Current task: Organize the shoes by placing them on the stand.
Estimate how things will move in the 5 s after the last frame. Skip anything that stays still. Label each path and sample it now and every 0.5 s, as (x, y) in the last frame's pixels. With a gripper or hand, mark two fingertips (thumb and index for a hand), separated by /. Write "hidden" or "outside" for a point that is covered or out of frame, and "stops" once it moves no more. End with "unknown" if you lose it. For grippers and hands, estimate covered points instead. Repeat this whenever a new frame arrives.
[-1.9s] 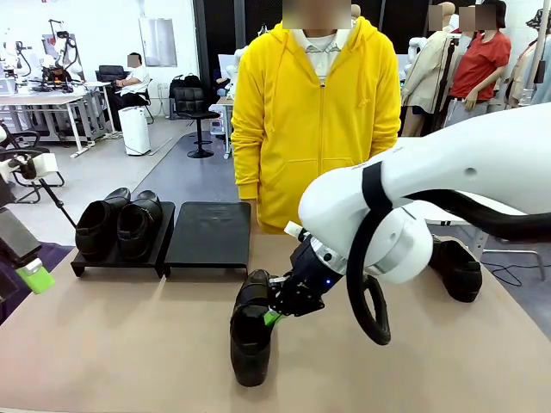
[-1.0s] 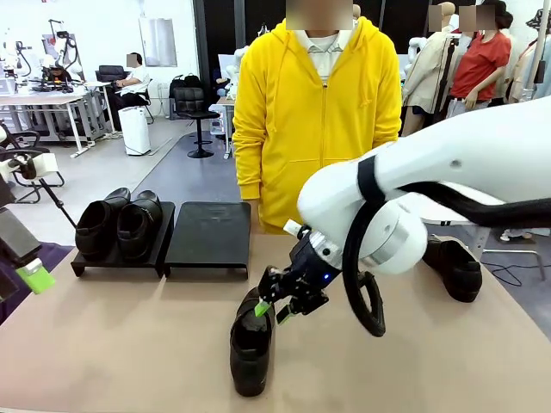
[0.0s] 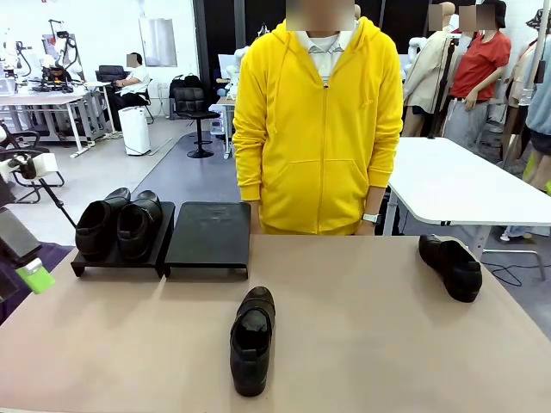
black leather shoe: (252, 342) (252, 342) (252, 342) (252, 342) (252, 342) (252, 342) (252, 342) (252, 342) (252, 342) (245, 326) (237, 306)
robot's left gripper: (45, 288)/(14, 292) (45, 288)/(14, 292) (45, 288)/(14, 292) (121, 303)/(71, 309) (321, 324)/(267, 327) (311, 311)/(262, 312) (302, 316)/(256, 315) (298, 340)/(253, 338) (290, 346)/(256, 344) (274, 342)/(264, 342) (268, 343)/(266, 343)

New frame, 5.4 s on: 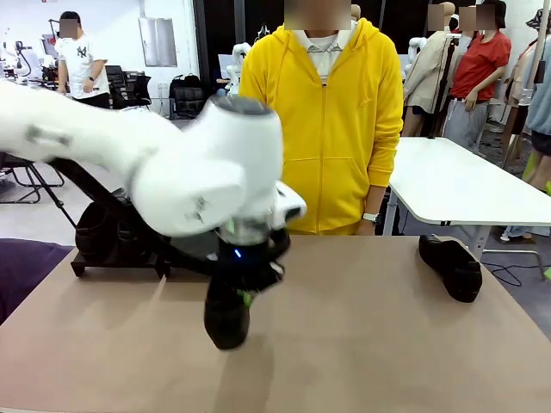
black leather shoe: (230, 291) (164, 225) (165, 231) (175, 216) (190, 210) (195, 216) (193, 223) stops
robot's left gripper: (249, 303)/(248, 303) (182, 234)/(180, 234) (177, 241)/(176, 241) (182, 227)/(180, 227) (201, 216)/(200, 216) (204, 217)/(203, 217) (198, 218)/(197, 218) (205, 219)/(189, 214) (218, 221)/(184, 215) stops

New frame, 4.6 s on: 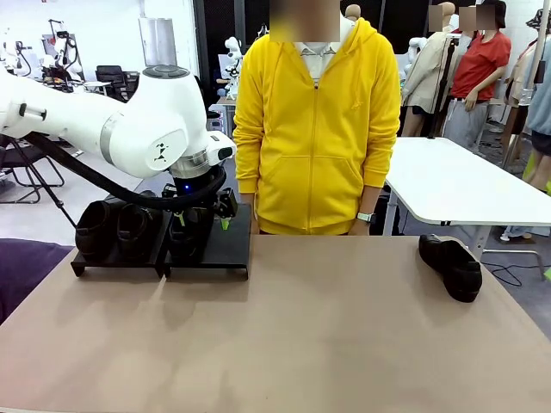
hand on the left: (258, 233)/(254, 244) (258, 233)/(254, 244) (254, 231)/(247, 243) (243, 227)/(237, 240) (246, 226)/(241, 239) outside outside outside outside outside outside
hand on the right: (347, 244)/(351, 256) (349, 244)/(353, 256) (354, 244)/(358, 256) (358, 237)/(362, 249) (355, 235)/(357, 246) outside outside outside outside outside outside
robot's left gripper: (221, 223)/(185, 217) (222, 223)/(186, 218) (219, 229)/(183, 228) (134, 233)/(97, 258) (117, 242)/(79, 270) (122, 240)/(84, 267) stops
robot's right gripper: outside/(549, 280) outside/(549, 280) outside/(549, 280) outside/(549, 280) outside outside/(549, 280) outside/(544, 277) (465, 249)/(433, 247) (455, 249)/(424, 249) (453, 242)/(423, 241) (455, 254)/(424, 251)

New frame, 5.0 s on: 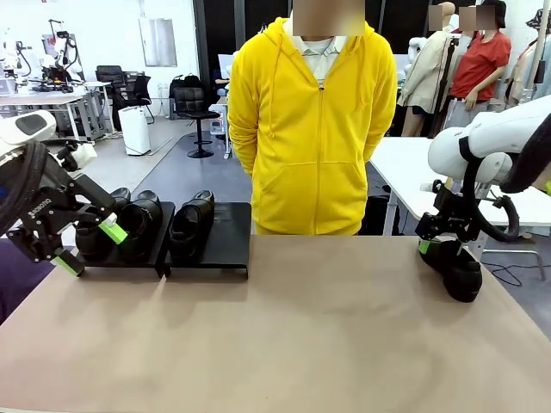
black leather shoe: (452, 267) (452, 267) (451, 267) (450, 267) (469, 247) (478, 241) (477, 249) (462, 260) (390, 283) (317, 306) (289, 325)
robot's right gripper: (455, 254)/(424, 251) (453, 258)/(425, 256) (446, 263)/(432, 262) (441, 263)/(439, 263) (452, 251)/(451, 251) (499, 228)/(497, 228) (506, 242)/(505, 242) (453, 252)/(453, 252) (337, 288)/(336, 288) (281, 310)/(279, 310) (275, 326)/(274, 325)

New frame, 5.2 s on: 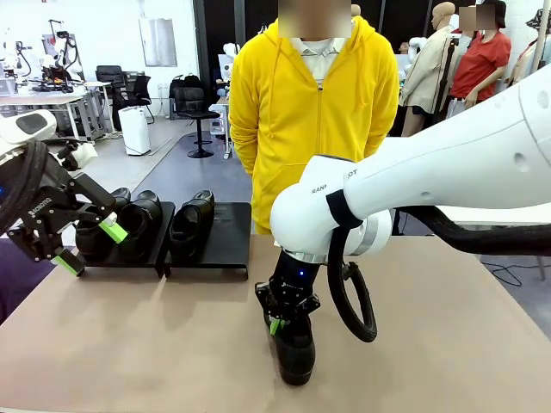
robot's left gripper: (121, 239)/(83, 266) (121, 239)/(83, 266) (121, 239)/(83, 266) (121, 239)/(83, 266) (121, 239)/(83, 266) (121, 239)/(83, 266) (121, 239)/(83, 266) (121, 239)/(83, 266) (150, 238)/(107, 265) (287, 293)/(235, 305) (289, 294)/(237, 305)
robot's right gripper: (275, 334)/(273, 333) (274, 335)/(273, 334) (281, 332)/(268, 329) (337, 281)/(300, 274) (493, 259)/(444, 233) (541, 273)/(495, 237) (536, 269)/(489, 235) stops

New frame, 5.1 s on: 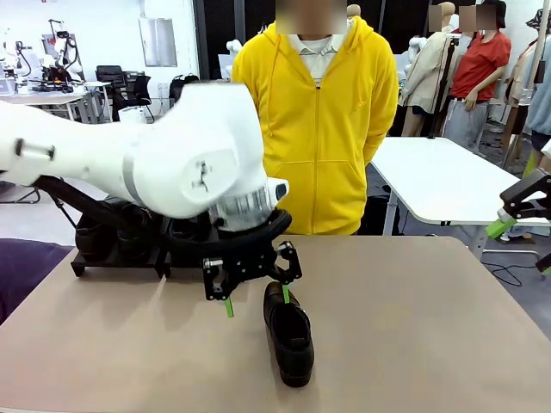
black leather shoe: (289, 334) (289, 334) (289, 334) (291, 329) (296, 317) (300, 306) (292, 289) (273, 269) (274, 259) (249, 209) (244, 207)
robot's left gripper: (286, 296)/(235, 307) (289, 309)/(247, 324) (284, 329)/(244, 344) (283, 329)/(254, 340) (275, 331)/(266, 335) (275, 316)/(274, 316) (275, 269)/(273, 269) (258, 266)/(256, 266) (259, 259)/(257, 259) (234, 207)/(233, 207) (224, 206)/(222, 206)

